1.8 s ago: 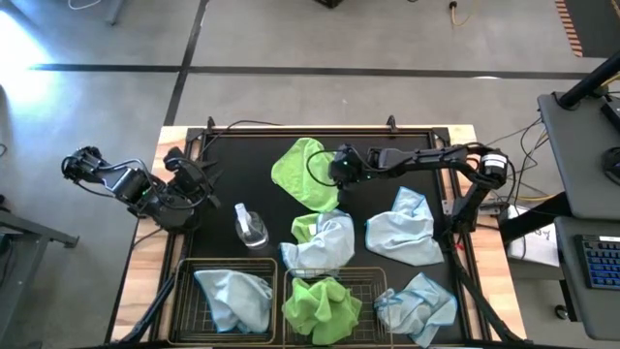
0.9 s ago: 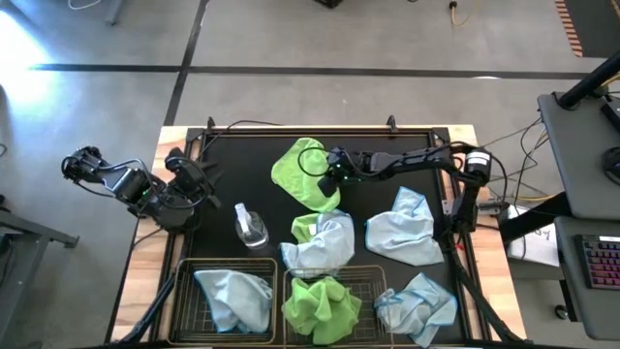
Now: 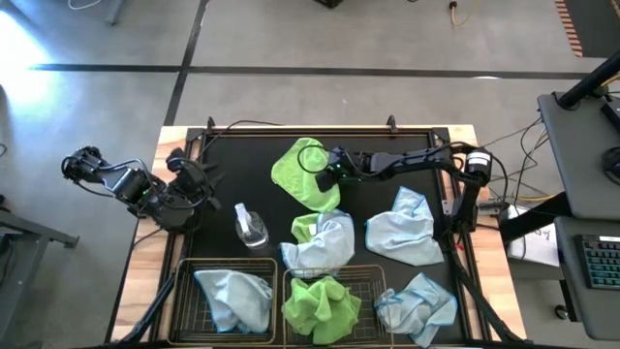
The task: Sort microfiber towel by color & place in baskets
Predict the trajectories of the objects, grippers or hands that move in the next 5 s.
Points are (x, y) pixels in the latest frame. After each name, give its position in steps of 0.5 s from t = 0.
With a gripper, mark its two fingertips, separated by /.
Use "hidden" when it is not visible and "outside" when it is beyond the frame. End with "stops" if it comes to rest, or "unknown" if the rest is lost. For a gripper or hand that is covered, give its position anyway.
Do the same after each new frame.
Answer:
green microfiber towel: (307, 175) (307, 175) (307, 175) (307, 175) (311, 175) (318, 193) (326, 238) (335, 283) (340, 303) (343, 307) (347, 311)
left gripper: (225, 174)/(220, 207) (224, 174)/(220, 208) (227, 172)/(220, 207) (227, 172)/(220, 207) (227, 172)/(220, 207) (228, 173)/(220, 201) (227, 173)/(221, 187) (227, 173)/(222, 172) (229, 176)/(224, 169) (232, 182)/(229, 174) (232, 181)/(229, 173)
right gripper: (324, 193)/(323, 177) (327, 190)/(326, 176) (325, 197)/(324, 188) (325, 196)/(324, 191) (327, 193)/(326, 190) (334, 205)/(333, 201) (345, 238)/(344, 235) (355, 272)/(354, 269) (362, 295)/(361, 293) (366, 310)/(365, 308) (363, 308)/(362, 306)

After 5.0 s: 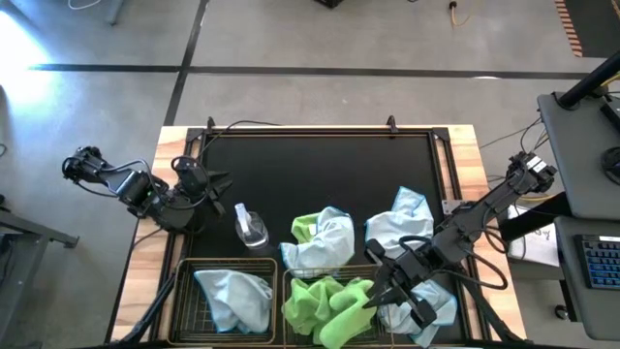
right gripper: (363, 308)/(362, 306) (364, 310)/(361, 297) (366, 306)/(363, 289) (366, 292)/(368, 279) (366, 284)/(366, 270) (372, 285)/(369, 269) (362, 278)/(358, 262) (353, 259)/(350, 239) (348, 245)/(346, 223) (344, 246)/(341, 223) (336, 253)/(333, 229)

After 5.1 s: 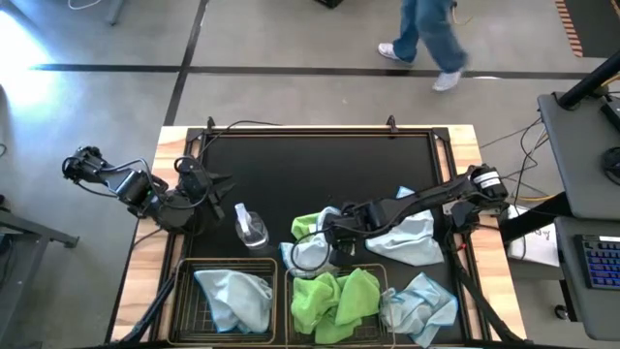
light blue microfiber towel: (322, 246) (322, 246) (322, 246) (320, 245) (319, 244) (319, 243) (319, 243) (310, 240) (301, 237) (291, 237) (279, 251)
right gripper: (334, 254)/(331, 231) (334, 253)/(331, 230) (334, 252)/(331, 229) (329, 252)/(327, 231) (326, 247)/(325, 237) (325, 244)/(324, 239) (325, 244)/(324, 239) (316, 239)/(315, 235) (307, 235)/(306, 230) (299, 232)/(298, 229) (289, 243)/(288, 239)

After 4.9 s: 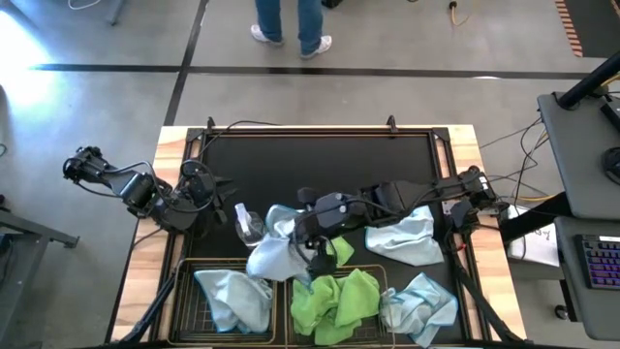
light blue microfiber towel: (281, 247) (270, 265) (268, 263) (264, 240) (267, 238) (268, 238) (269, 245) stops
left gripper: (238, 189)/(233, 179) (238, 189)/(233, 179) (252, 224)/(249, 207) (253, 242)/(258, 228) (258, 248)/(263, 235) (259, 248)/(263, 236) (259, 243)/(263, 231) (259, 237)/(262, 224) (259, 238)/(263, 225) (259, 238)/(262, 229) (259, 235)/(261, 231)
right gripper: (292, 239)/(291, 236) (279, 255)/(278, 251) (277, 253)/(276, 249) (273, 232)/(272, 228) (272, 229)/(271, 225) (271, 231)/(270, 227) (272, 234)/(271, 230) stops

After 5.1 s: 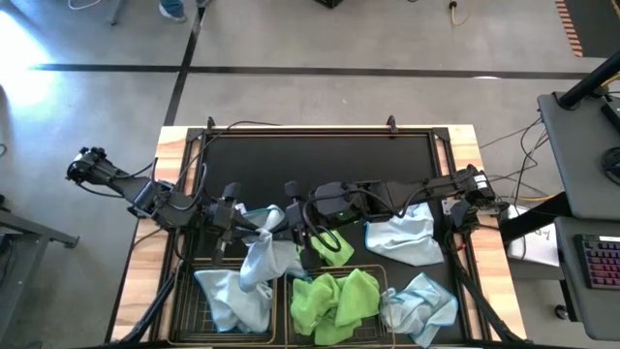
light blue microfiber towel: (268, 249) (270, 250) (266, 253) (246, 271) (225, 289) (225, 292) (230, 292) (235, 292) (239, 294) (240, 300) (239, 302)
left gripper: (260, 235)/(261, 232) (261, 234)/(263, 231) (252, 246)/(254, 242) (235, 256)/(238, 252) (218, 266)/(221, 263) (218, 269)/(221, 266) (221, 270)/(224, 267) (225, 271)/(228, 269) (226, 279)/(236, 269) (225, 283)/(243, 267) (226, 276)/(246, 259)
right gripper: (272, 238)/(270, 231) (268, 244)/(265, 228) (278, 244)/(274, 227) (286, 240)/(283, 222) (294, 236)/(293, 218) (299, 238)/(298, 219) (304, 241)/(301, 220) (308, 243)/(305, 222) (315, 246)/(312, 224) stops

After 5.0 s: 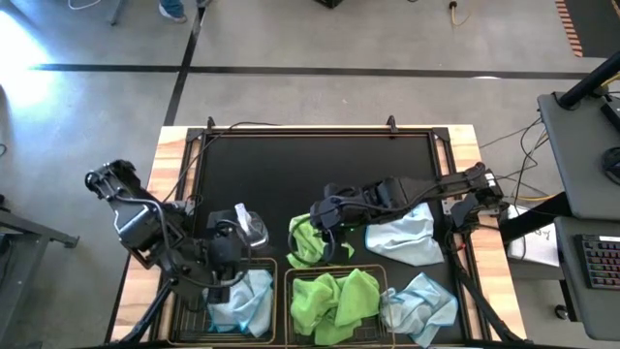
left gripper: (226, 276)/(246, 259) (225, 272)/(245, 254) (223, 266)/(243, 246) (223, 266)/(243, 246) (223, 266)/(243, 246) (223, 266)/(243, 246) (223, 266)/(243, 246) (223, 266)/(243, 246) (222, 264)/(242, 245) (220, 263)/(240, 243) (219, 261)/(238, 242)
right gripper: (319, 247)/(316, 225) (322, 243)/(320, 221) (318, 250)/(315, 228) (319, 253)/(315, 232) stops

